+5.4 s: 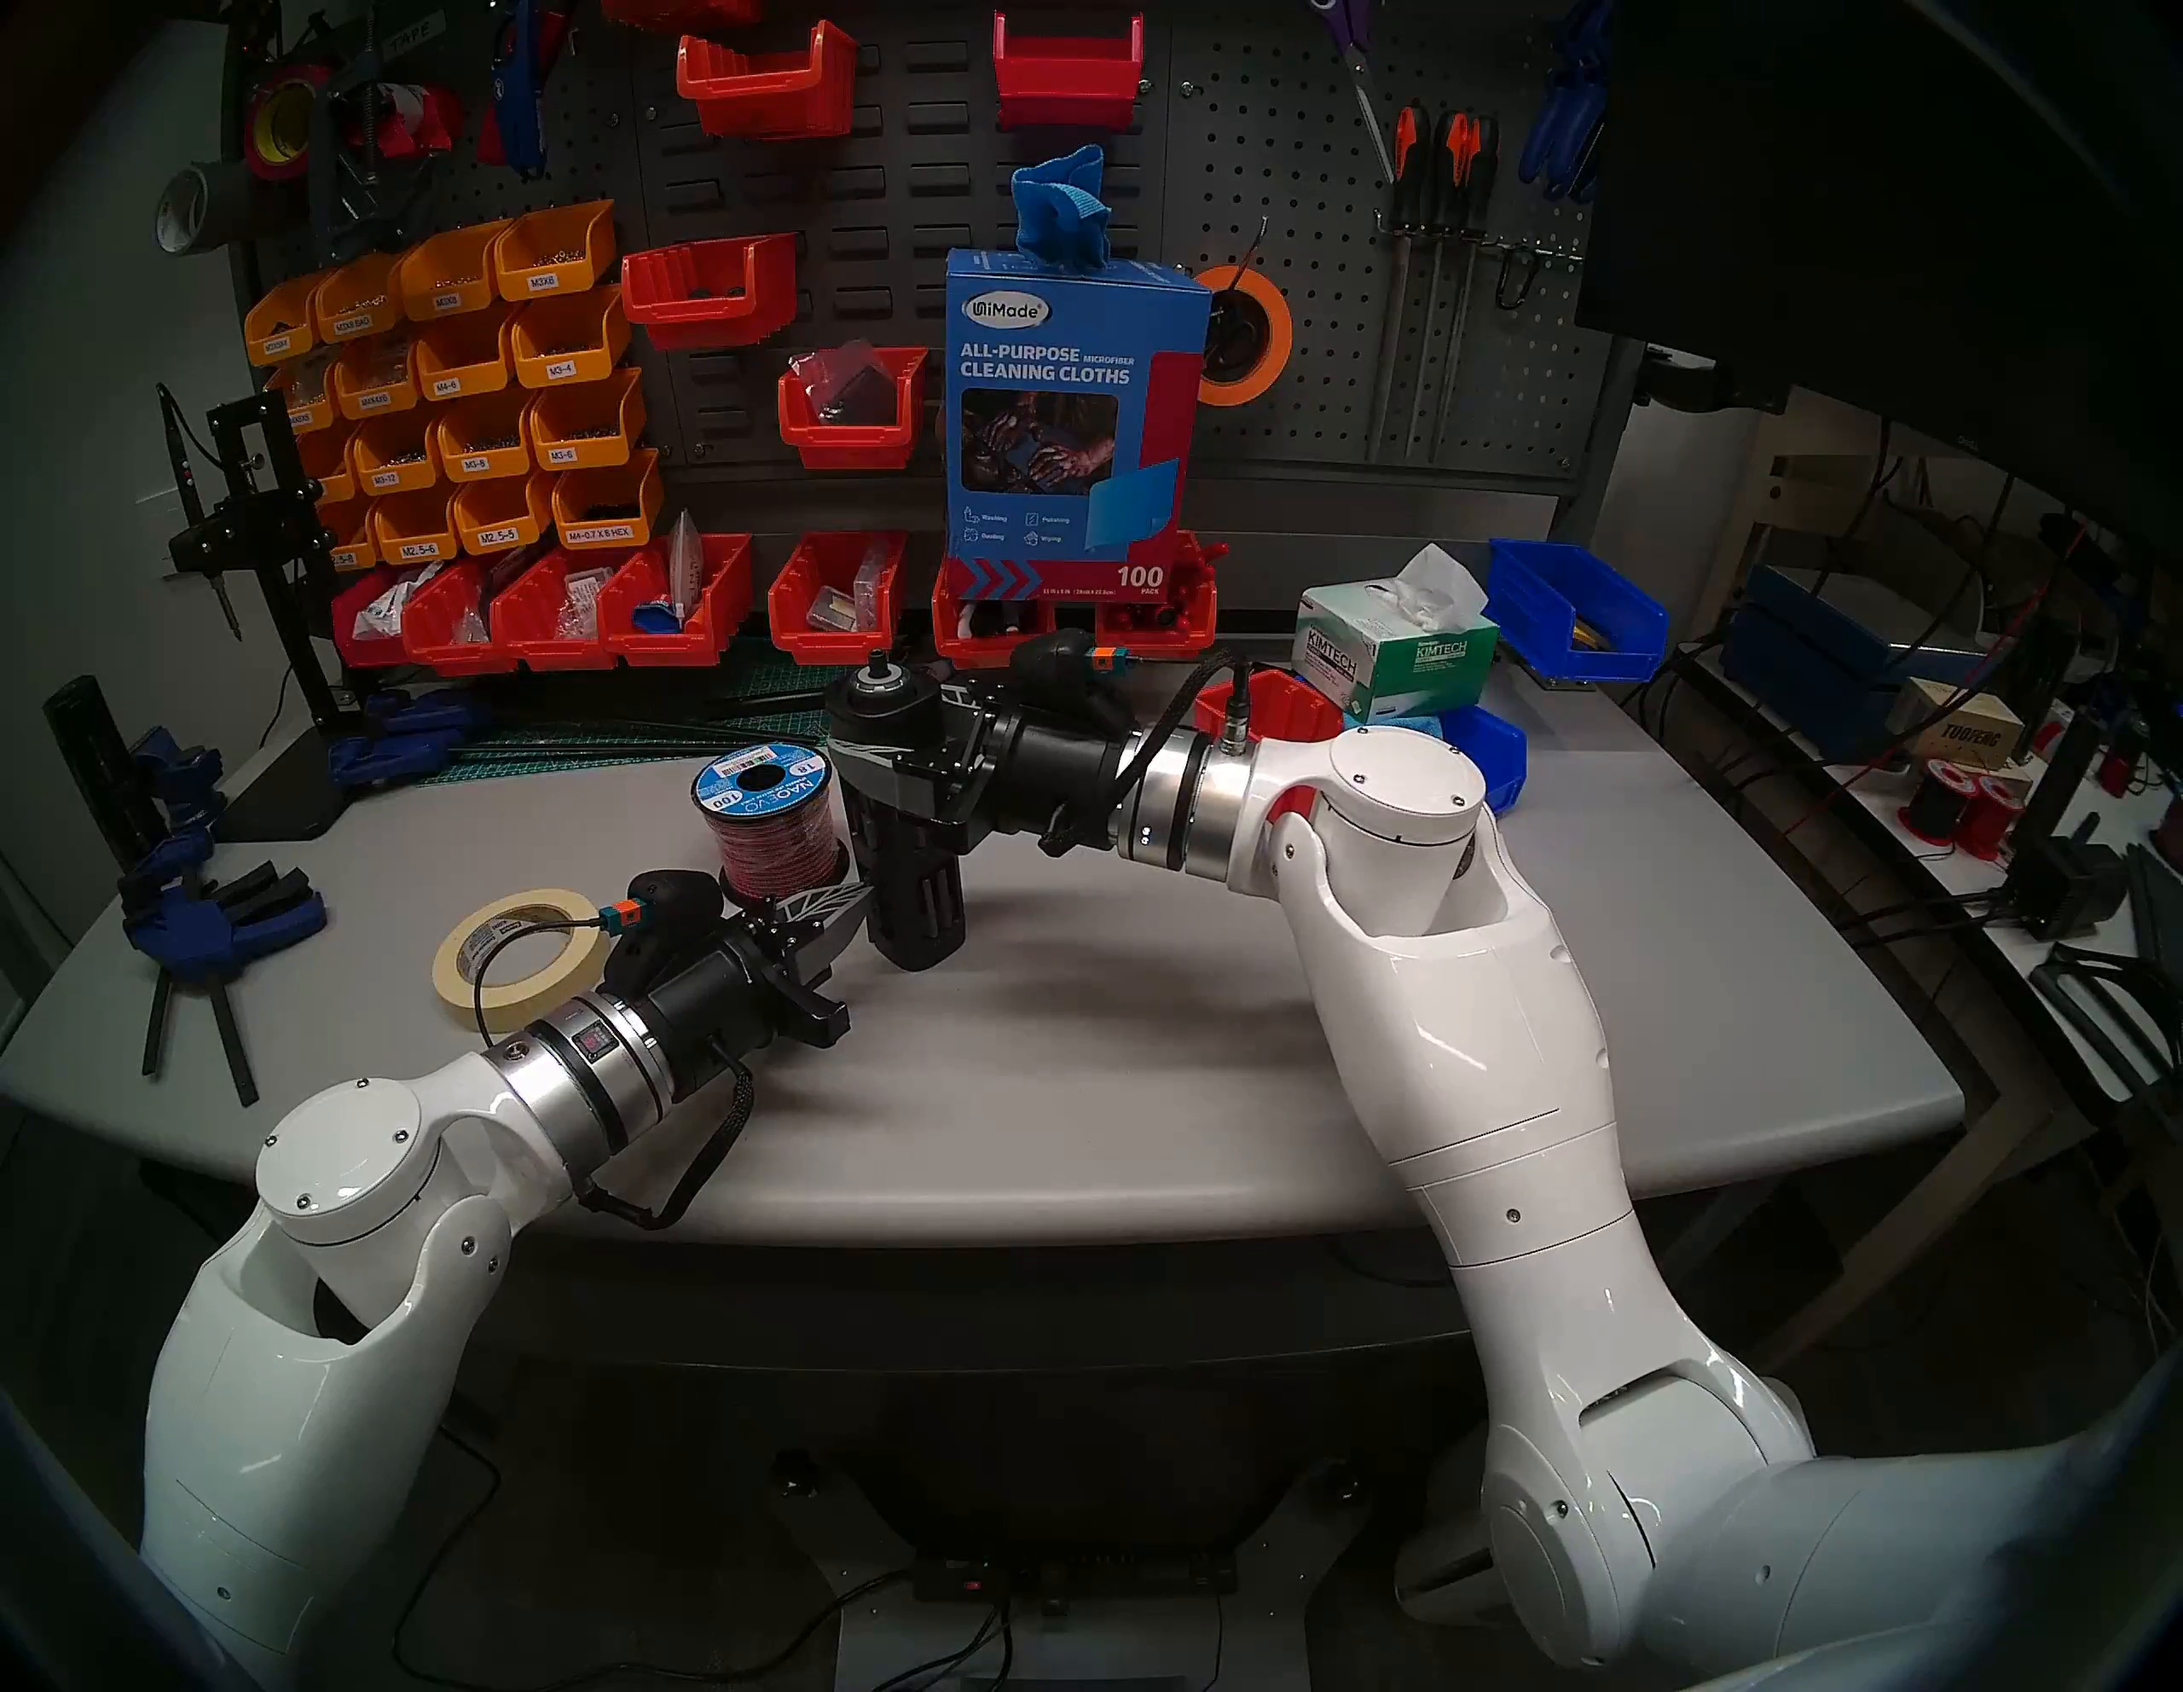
screwdriver bit: (870, 914) (846, 928) (815, 890) (815, 799) (815, 708) (825, 627) (866, 595) (876, 586) (873, 583) (873, 621) (873, 621)
robot's left gripper: (820, 917)/(823, 919) (795, 936)/(798, 938) (750, 893)/(754, 895) (682, 779)/(686, 781) (672, 677)/(676, 679) (743, 622)/(748, 623) (798, 585)/(802, 586) (803, 568)/(808, 569) (803, 571)/(807, 572) (800, 605)/(804, 606) (801, 608)/(806, 609)

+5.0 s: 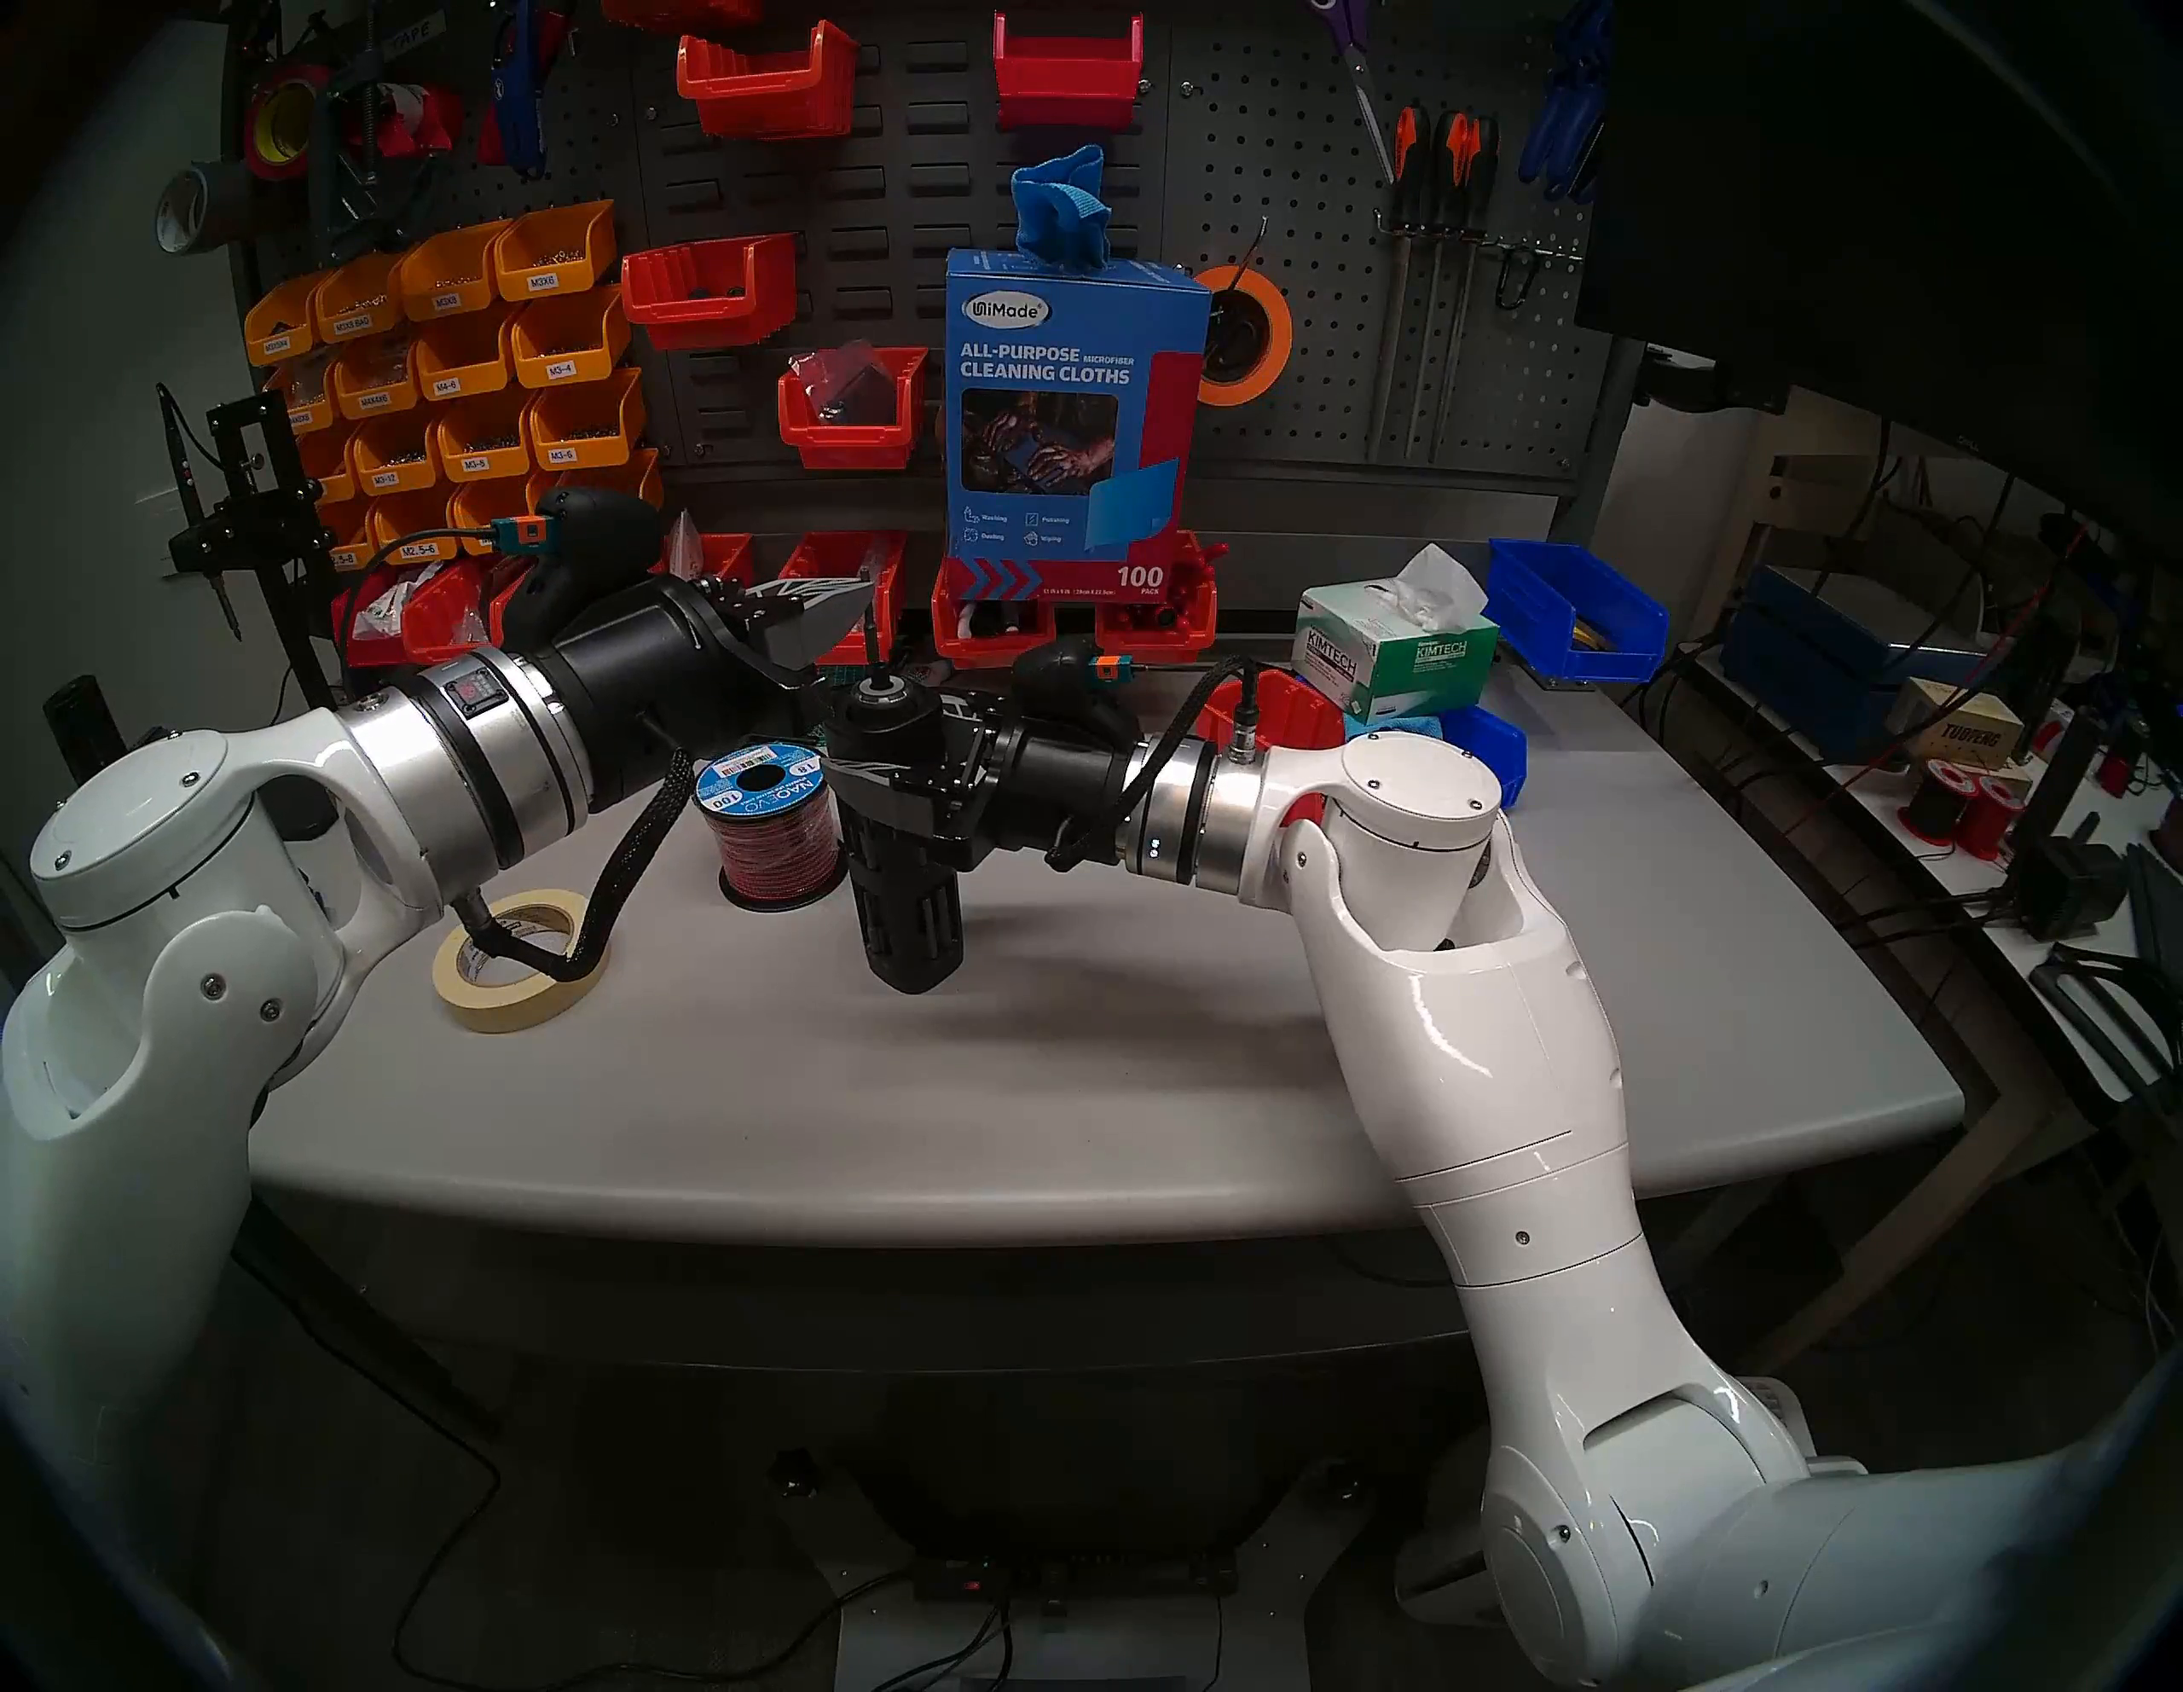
robot's left gripper: (801, 608)/(806, 609) (809, 613)/(813, 615) (810, 615)/(814, 616) (815, 637)/(819, 639) (802, 641)/(835, 653) (770, 637)/(875, 675) (719, 616)/(825, 646) (580, 619)/(689, 631) (557, 698)/(662, 710) (545, 758)/(655, 773) (539, 805)/(658, 819)
robot's right gripper: (930, 740)/(892, 783) (929, 741)/(892, 783) (930, 741)/(893, 783) (930, 740)/(893, 783) (930, 740)/(893, 784) (926, 741)/(889, 786) (929, 747)/(890, 791) (949, 722)/(890, 788) (959, 694)/(899, 763) (971, 652)/(908, 728) (1065, 617)/(993, 693)

